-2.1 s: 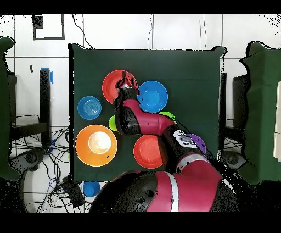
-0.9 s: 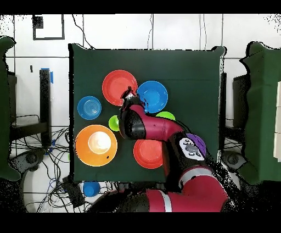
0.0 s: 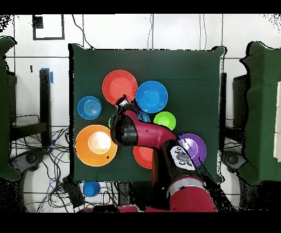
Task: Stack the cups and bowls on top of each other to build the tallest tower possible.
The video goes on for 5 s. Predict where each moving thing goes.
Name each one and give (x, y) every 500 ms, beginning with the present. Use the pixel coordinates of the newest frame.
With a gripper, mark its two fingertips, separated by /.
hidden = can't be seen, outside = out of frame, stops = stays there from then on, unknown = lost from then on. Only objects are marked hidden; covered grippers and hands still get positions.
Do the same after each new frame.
large blue bowl: (152, 97) (152, 97) (152, 97) (152, 97) (152, 96) (152, 94) (154, 91) stops
gripper: (127, 96)/(133, 102) (135, 96)/(140, 102) (140, 94)/(145, 101) (147, 89)/(151, 96) (153, 84)/(157, 91) (154, 79)/(158, 86) (152, 78)/(156, 84) (152, 75)/(156, 82) (154, 70)/(158, 77) (154, 66)/(157, 74) (149, 68)/(153, 75)

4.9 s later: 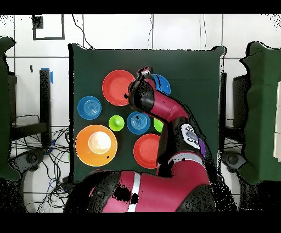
large blue bowl: (155, 90) (155, 90) (154, 91) (154, 91) (156, 90) (163, 88) (162, 88) (166, 83) (168, 78) (170, 72) (172, 68)
gripper: (149, 68)/(153, 75) (149, 73)/(152, 81) (153, 73)/(157, 80) (154, 73)/(157, 80) (154, 72)/(158, 80) (156, 72)/(158, 75) (157, 74)/(157, 75) (160, 70)/(160, 71) (163, 63)/(163, 64) (163, 59)/(163, 60) (162, 55)/(163, 56)

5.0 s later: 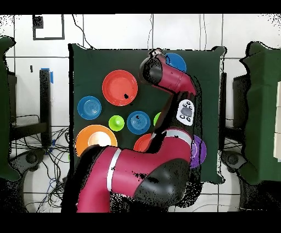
gripper: (162, 55)/(163, 56) (161, 54)/(162, 56) (161, 55)/(161, 56) (160, 57)/(161, 58) (163, 57)/(163, 58) (163, 58)/(163, 58) (161, 55)/(166, 61) (160, 56)/(165, 62) (160, 58)/(164, 66) (158, 62)/(161, 70) (154, 66)/(158, 74)

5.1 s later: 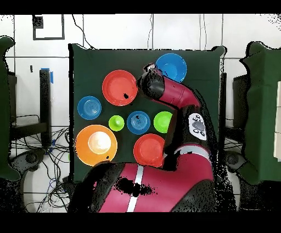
shallow red bowl: (151, 151) (151, 151) (151, 151) (151, 151) (151, 151) (152, 153) (155, 155) (157, 157) (157, 159) stops
gripper: (154, 67)/(158, 75) (149, 81)/(153, 89) (152, 91)/(156, 99) (152, 107)/(157, 114) (149, 125)/(153, 132) (146, 138)/(151, 145) (146, 142)/(151, 148) (146, 144)/(151, 151) (147, 147)/(152, 154) (147, 147)/(152, 154) (148, 150)/(153, 157)

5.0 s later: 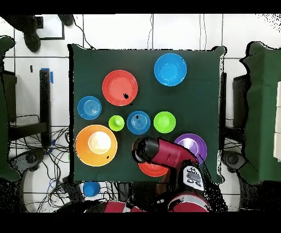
shallow red bowl: (155, 159) (156, 159) (156, 159) (154, 159) (148, 159) (143, 158) (141, 157) stops
gripper: (148, 150)/(153, 157) (149, 156)/(154, 163) (149, 158)/(154, 164) (144, 159)/(149, 165) (138, 155)/(142, 161) (133, 150)/(137, 157) (131, 148)/(135, 154) (128, 141)/(133, 148) (120, 134)/(125, 141) (107, 129)/(112, 136) (101, 124)/(105, 132)

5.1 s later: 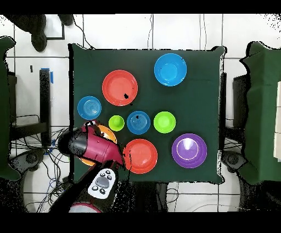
large orange bowl: (97, 146) (97, 146) (97, 146) (97, 146) (97, 146) (97, 146) (98, 147) (103, 147) (104, 147) (104, 144) (122, 126)
gripper: (100, 124)/(104, 132) (97, 123)/(100, 130) (96, 119)/(99, 127) (95, 120)/(98, 127) (97, 123)/(100, 131) (98, 124)/(101, 131) (100, 125)/(102, 129) (104, 125)/(105, 127) (105, 129)/(105, 129) (105, 125)/(105, 125) (121, 106)/(121, 106)

